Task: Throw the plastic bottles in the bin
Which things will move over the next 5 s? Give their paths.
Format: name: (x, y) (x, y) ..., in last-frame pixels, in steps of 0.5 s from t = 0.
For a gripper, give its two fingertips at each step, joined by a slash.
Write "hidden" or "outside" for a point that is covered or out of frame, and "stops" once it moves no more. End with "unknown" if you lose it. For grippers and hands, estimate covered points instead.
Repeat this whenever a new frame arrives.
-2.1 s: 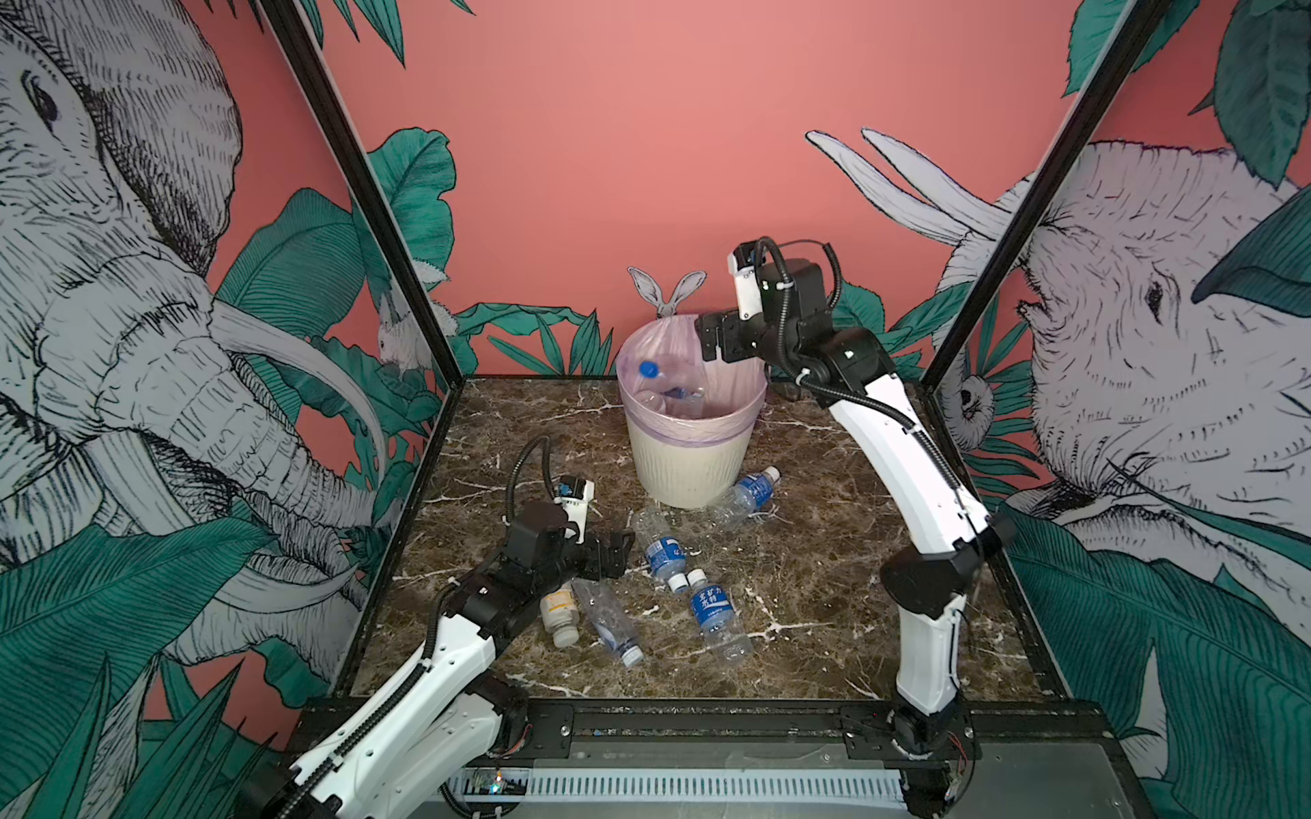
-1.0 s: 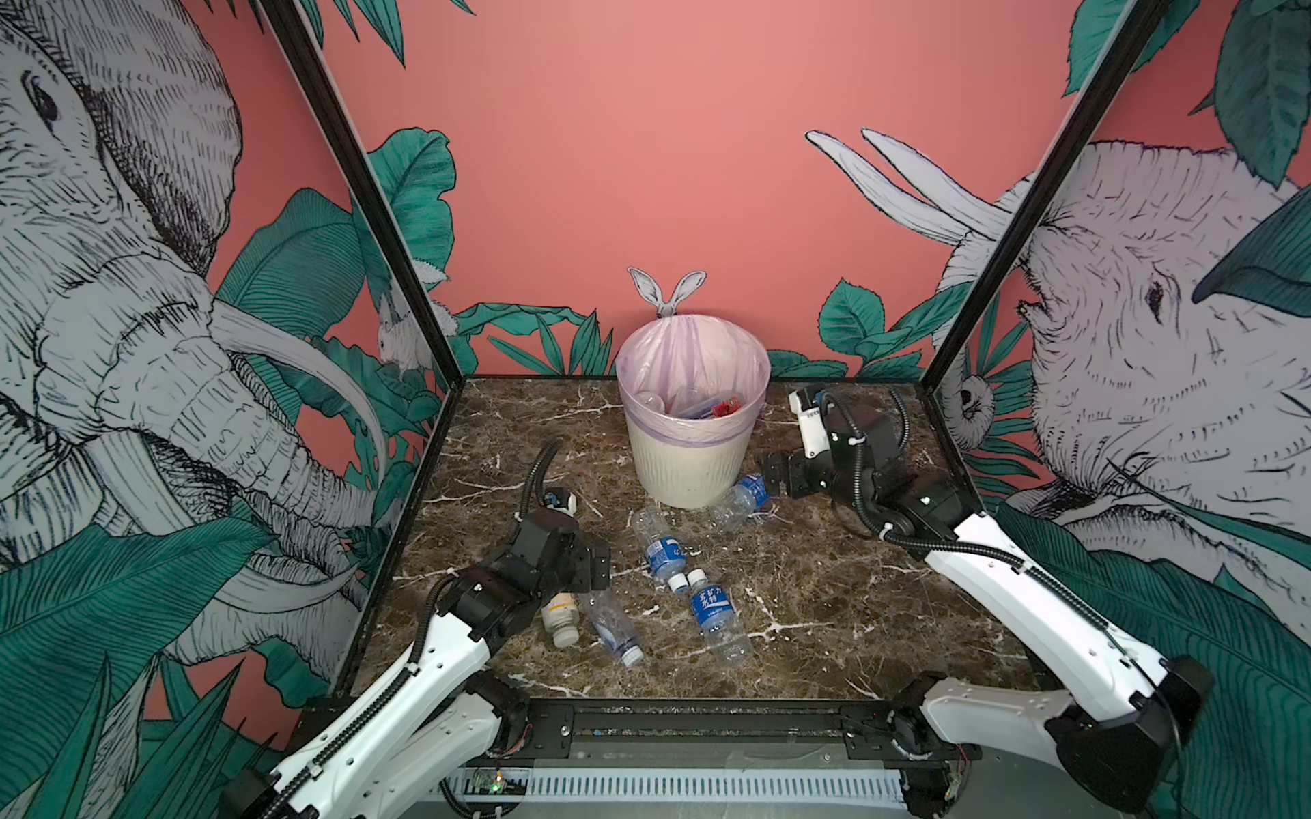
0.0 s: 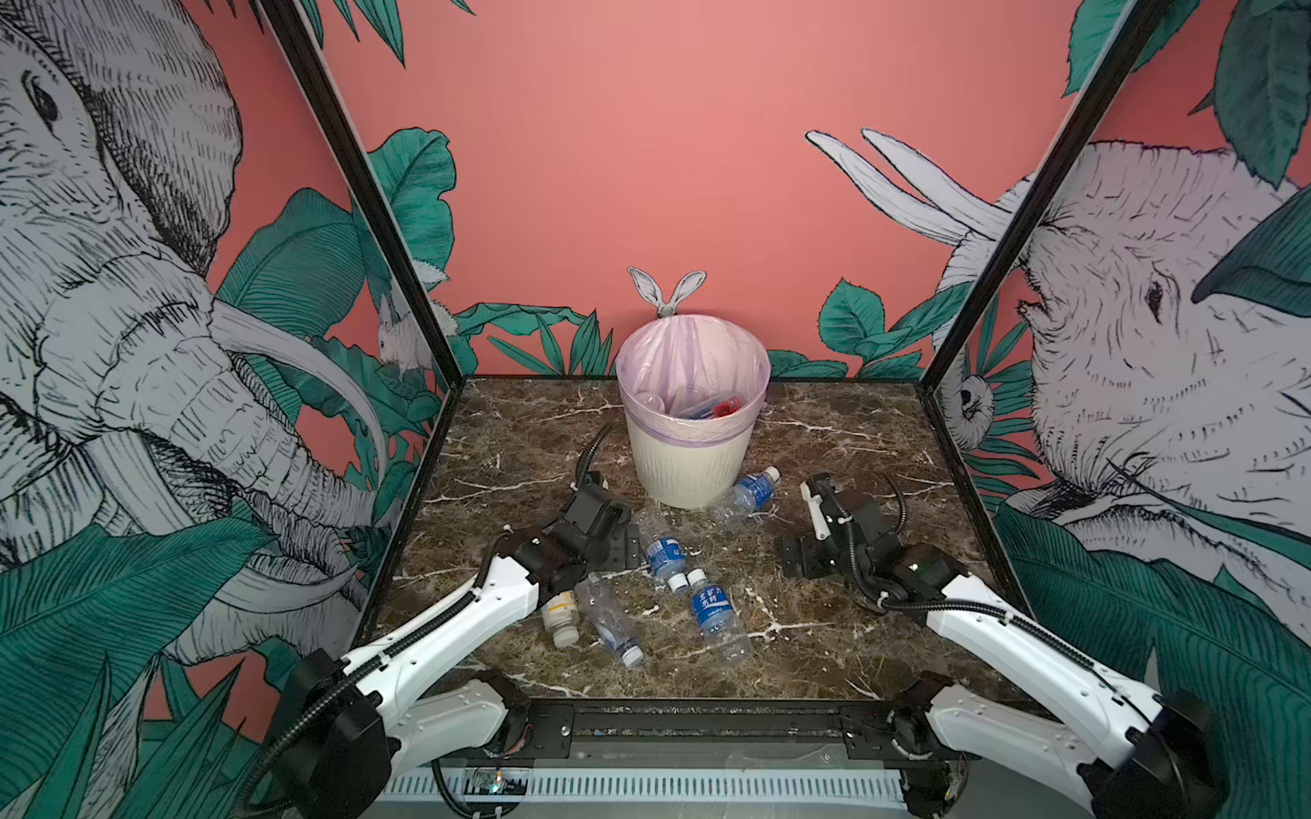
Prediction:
blue-label bottle with white cap: (660, 549) (660, 549) (660, 549) (659, 549) (650, 553) (645, 555) (643, 552) (634, 547) (626, 541) (623, 471) (699, 295)
robot's left gripper: (584, 540)/(632, 538) (617, 538)/(663, 536) (629, 538)/(672, 531) (634, 542)/(673, 536) (625, 547)/(664, 542) (631, 553)/(659, 551) (630, 551)/(657, 549) (628, 546)/(654, 547) (620, 532)/(646, 539) (599, 476)/(628, 486) (674, 291)/(718, 309)
robot's right gripper: (775, 542)/(823, 533) (786, 561)/(835, 553) (796, 568)/(846, 562) stops

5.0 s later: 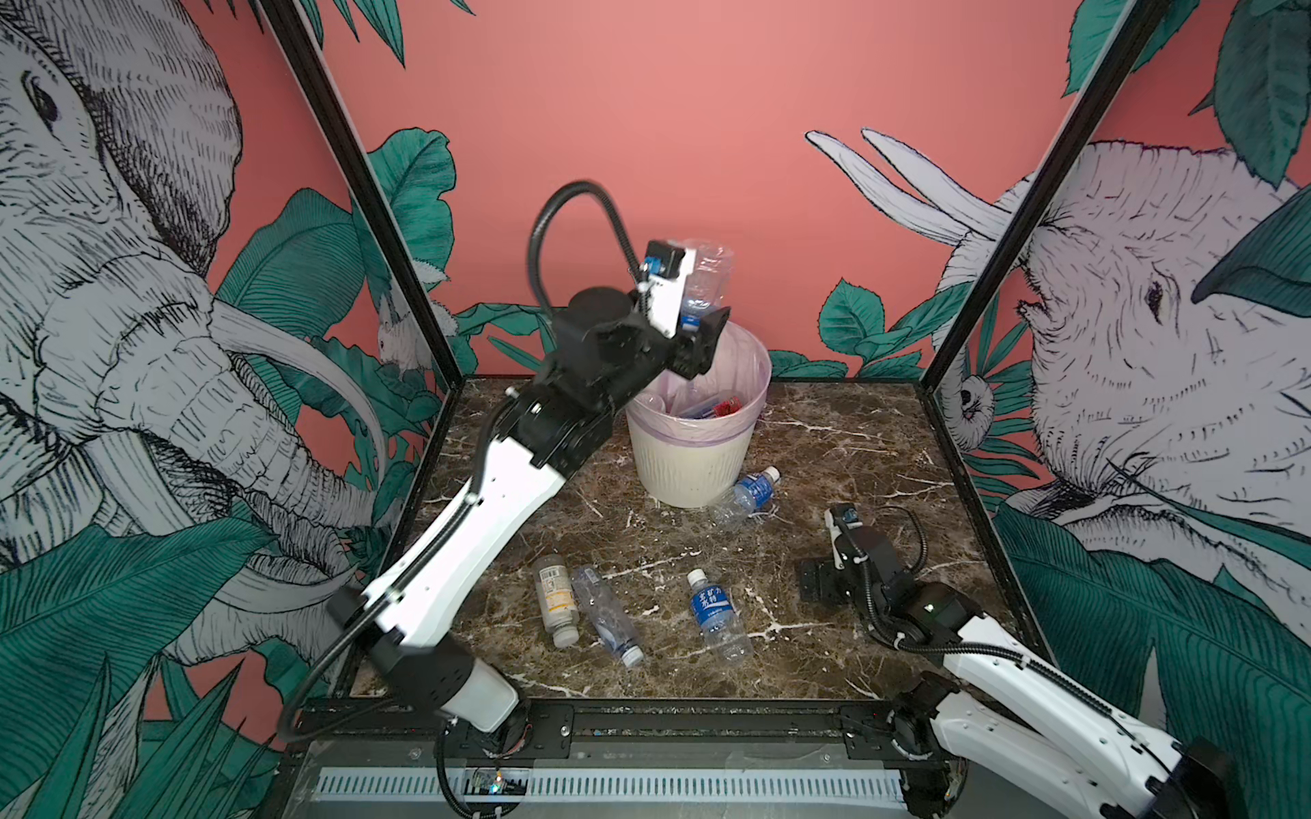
blue-label bottle with white cap: (699, 295) (701, 379) stops
robot's left gripper: (674, 291)/(718, 310) (648, 270)/(707, 287) (598, 341)/(658, 359) (559, 406)/(620, 421) (554, 474)/(609, 484) (550, 499)/(604, 508) (551, 525)/(602, 532) (552, 536)/(602, 543) stops
robot's right gripper: (796, 564)/(846, 559) (796, 564)/(845, 559) (757, 576)/(803, 557) (731, 590)/(775, 566) (707, 609)/(750, 580) (694, 620)/(736, 591) (694, 627)/(736, 599) (688, 630)/(730, 603) (699, 637)/(737, 613) (703, 636)/(733, 617) (716, 620)/(743, 603)

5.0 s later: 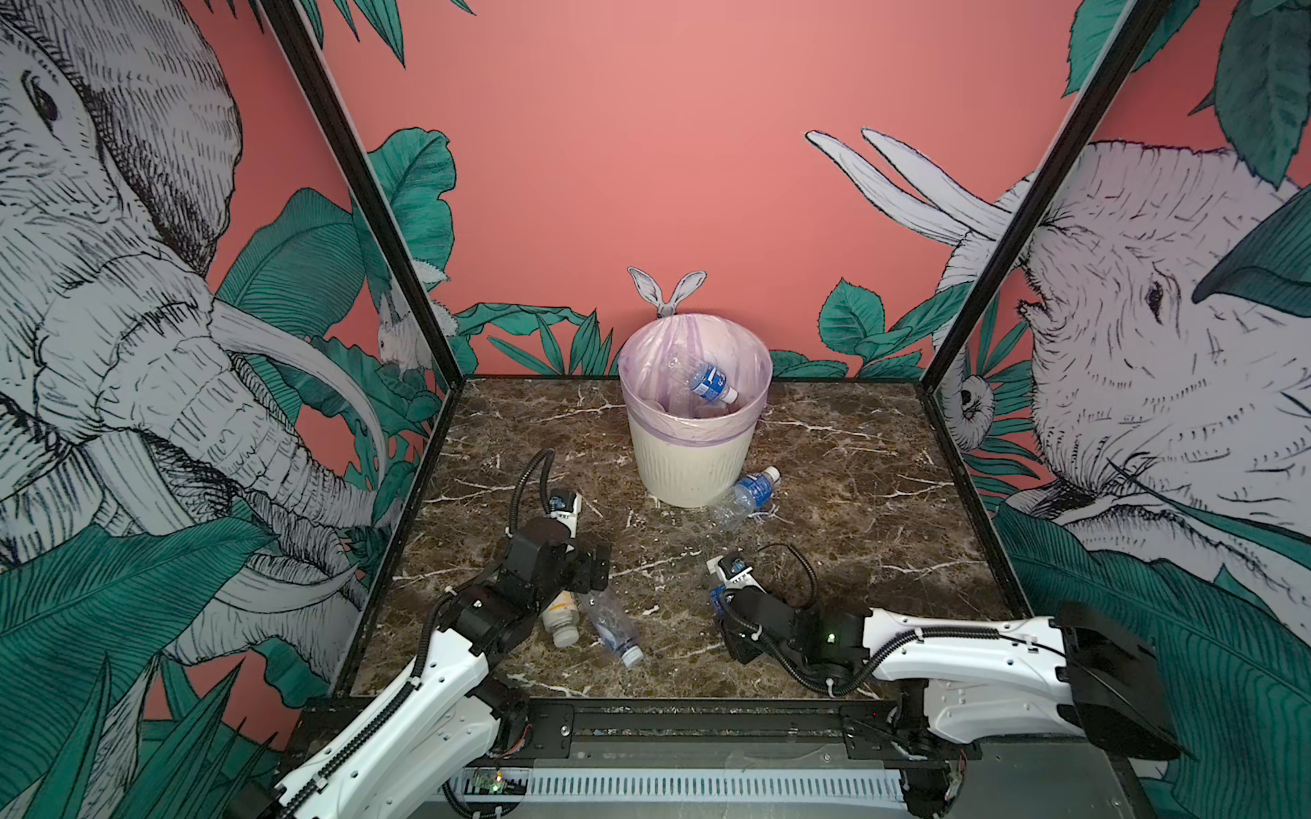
blue-label bottle with white cap: (731, 608) (748, 588) (742, 401) (711, 398) (691, 383) stops
robot's left gripper: (557, 537)/(607, 545) (558, 538)/(607, 545) (560, 535)/(610, 542) (560, 537)/(609, 544) (552, 543)/(603, 548) (542, 557)/(595, 559) (527, 574)/(578, 567) (527, 586)/(572, 578) (527, 597)/(568, 589) (534, 601)/(573, 592) (545, 602)/(583, 593)
robot's right gripper: (716, 620)/(743, 604) (726, 592)/(753, 574) (708, 387)/(749, 372) (685, 331)/(741, 318) (735, 373)/(793, 361) (763, 468)/(817, 455) (771, 535)/(821, 522) (781, 568)/(830, 559) stops

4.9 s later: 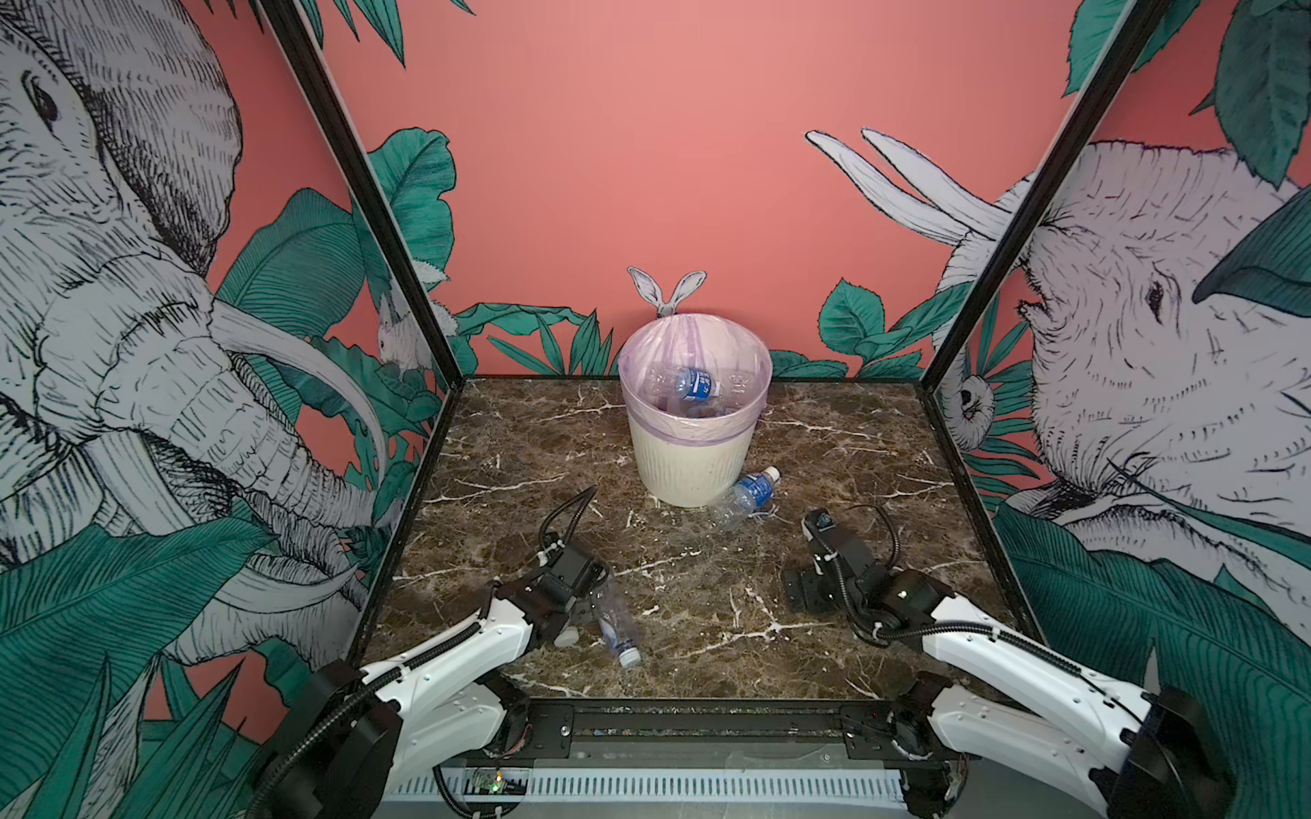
bottle with orange and white label: (561, 600) (565, 600) (567, 593) (567, 581) (581, 536) (651, 369) (699, 317) (714, 372) stops
robot's left gripper: (542, 602)/(581, 594) (551, 599)/(582, 593) (555, 589)/(584, 584) (552, 575)/(583, 572) (558, 559)/(588, 560) (583, 426)/(618, 437) (652, 262)/(708, 276) (602, 299)/(664, 312) (577, 399)/(635, 410) (572, 480)/(629, 486) (566, 528)/(621, 527)

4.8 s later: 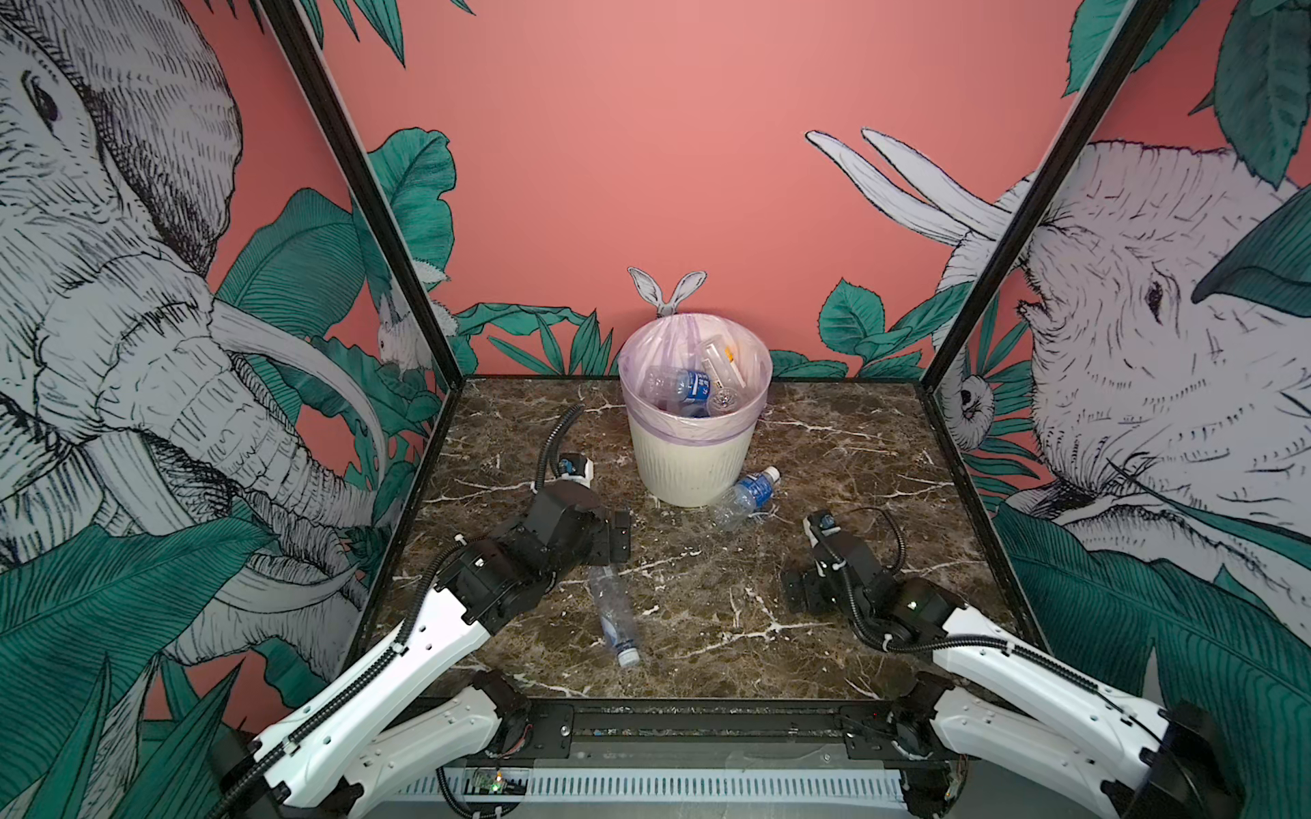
slim clear bottle with white cap: (612, 612) (612, 612) (612, 612) (612, 612) (612, 612) (612, 612) (619, 610) (630, 609) (633, 604) (618, 590) (608, 524)
robot's left gripper: (569, 515)/(625, 517) (563, 545)/(617, 540) (571, 576)/(623, 568) (580, 591)/(630, 582) (583, 601)/(633, 592) (591, 611)/(637, 603) (605, 615)/(645, 610) (618, 611)/(647, 609) (627, 605)/(650, 608) (615, 588)/(638, 592) (597, 537)/(622, 545)

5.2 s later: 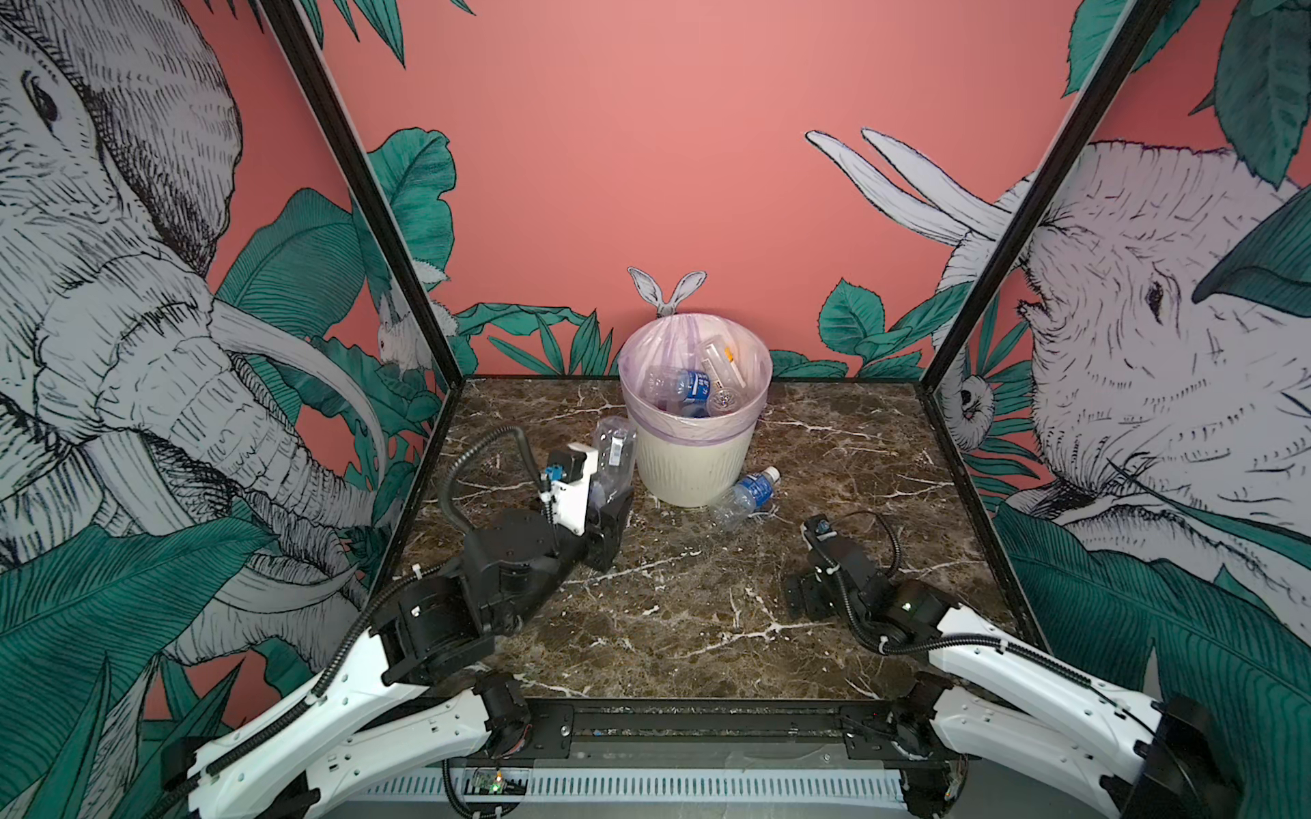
slim clear bottle with white cap: (608, 485) (632, 438) (655, 390) (660, 381) stops
robot's left gripper: (602, 482)/(630, 493) (663, 262)/(715, 279) (629, 317)/(685, 332) (584, 393)/(641, 409) (574, 489)/(624, 501) (569, 527)/(617, 540) (568, 544)/(615, 557) stops
robot's right gripper: (783, 582)/(832, 570) (784, 579)/(833, 567) (783, 578)/(833, 568) (757, 530)/(807, 536) (743, 510)/(784, 532) (739, 498)/(775, 525) (731, 488)/(764, 516) (730, 491)/(762, 519) (736, 495)/(772, 519) (741, 495)/(779, 506) (751, 510)/(787, 512)

